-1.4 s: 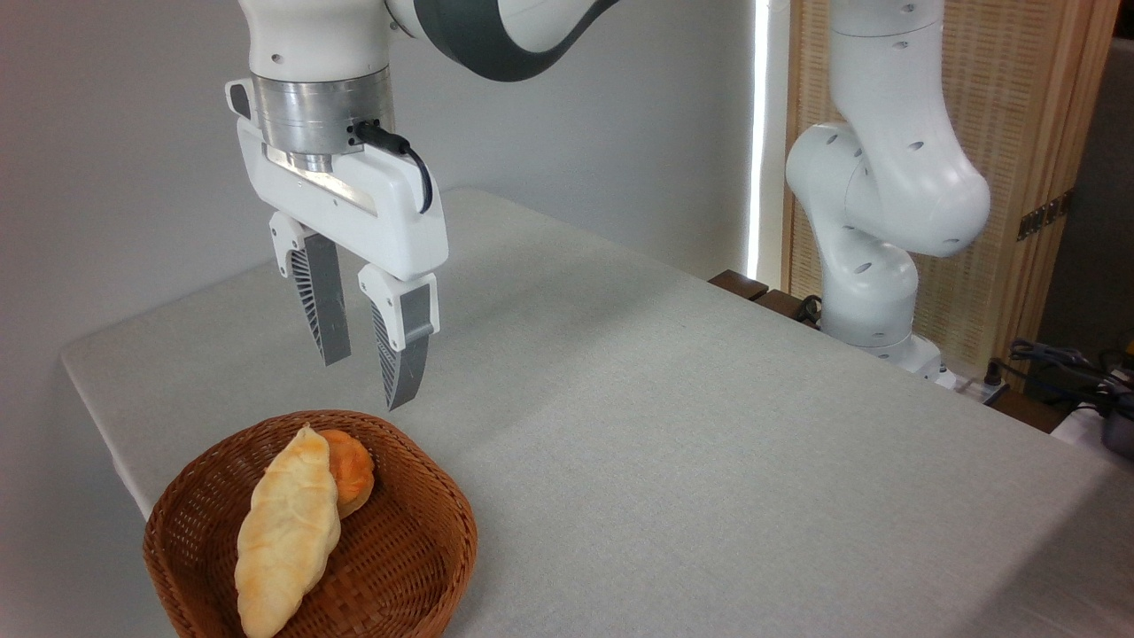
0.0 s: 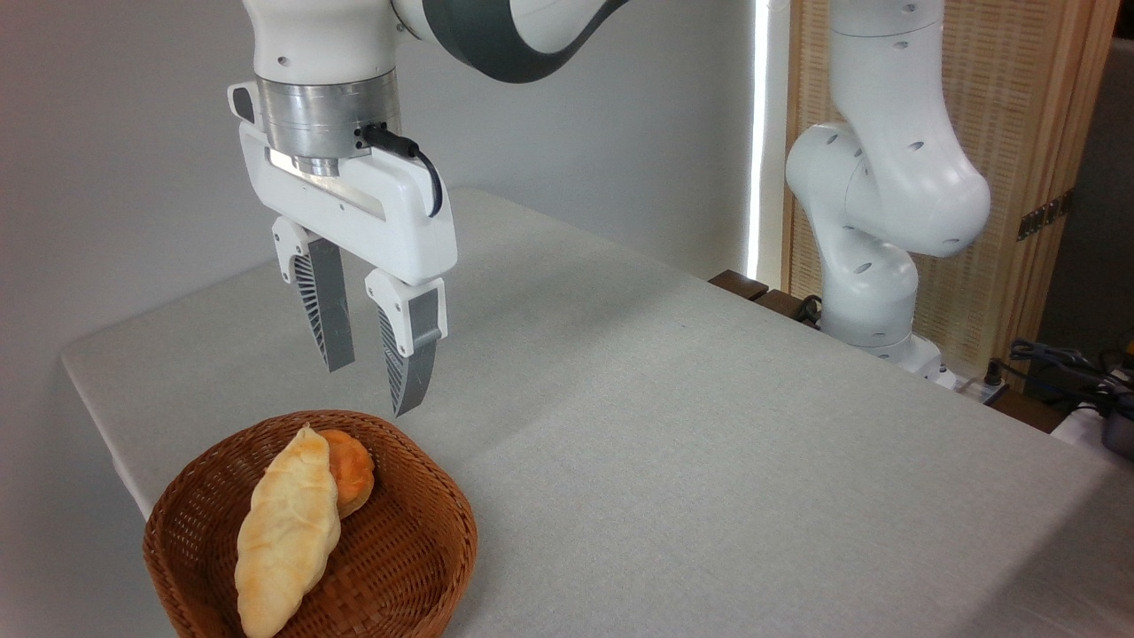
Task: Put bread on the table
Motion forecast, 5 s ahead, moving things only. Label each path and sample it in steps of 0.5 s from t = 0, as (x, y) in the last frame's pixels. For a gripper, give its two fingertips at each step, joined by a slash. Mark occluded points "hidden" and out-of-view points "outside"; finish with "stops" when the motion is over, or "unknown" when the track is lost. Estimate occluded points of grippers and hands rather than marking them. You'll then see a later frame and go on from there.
robot gripper: (342, 367)/(408, 411) (342, 367)/(408, 413) (342, 367)/(408, 413) (342, 367)/(408, 413) (342, 367)/(408, 413) (342, 366)/(407, 413) (342, 364)/(408, 410) (353, 362)/(416, 404) (295, 412)/(387, 438) (249, 496)/(351, 511) (241, 534)/(337, 549)

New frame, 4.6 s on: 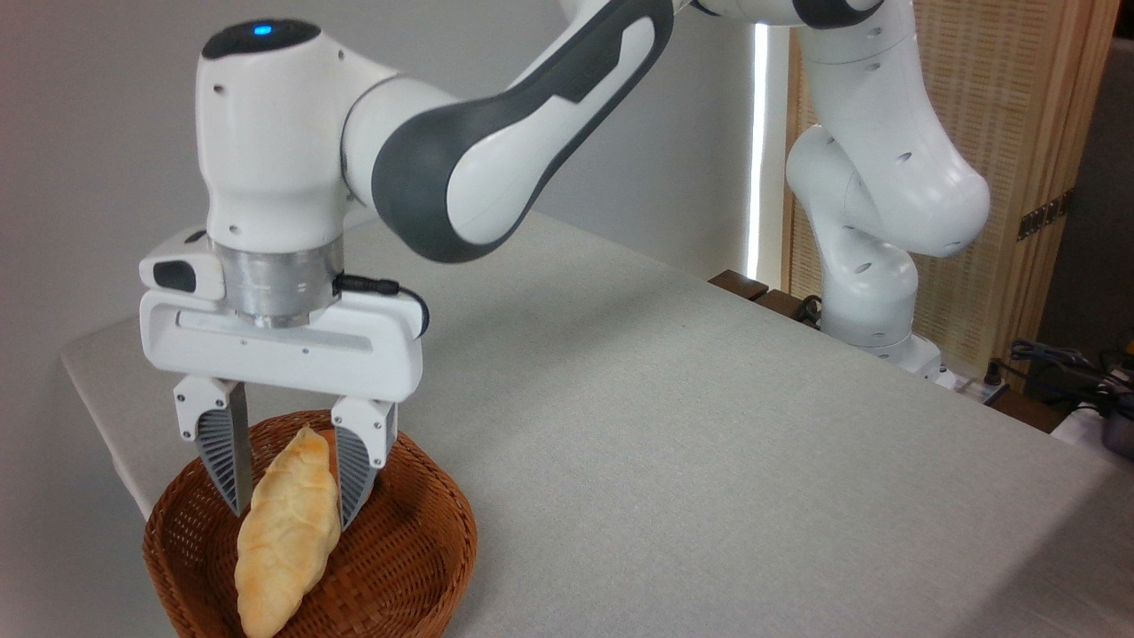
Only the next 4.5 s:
long pale bread: (287, 530) (283, 532) (276, 532) (276, 533) (275, 537) (325, 476) (375, 415) (425, 354) (474, 377) (496, 392)
robot gripper: (241, 514)/(344, 528) (241, 539)/(335, 555) (234, 539)/(324, 560) (237, 537)/(312, 553) (241, 537)/(299, 548) (294, 473)/(347, 487) (346, 408)/(395, 426) (399, 344)/(443, 365) (424, 326)/(467, 355) (409, 325)/(459, 360)

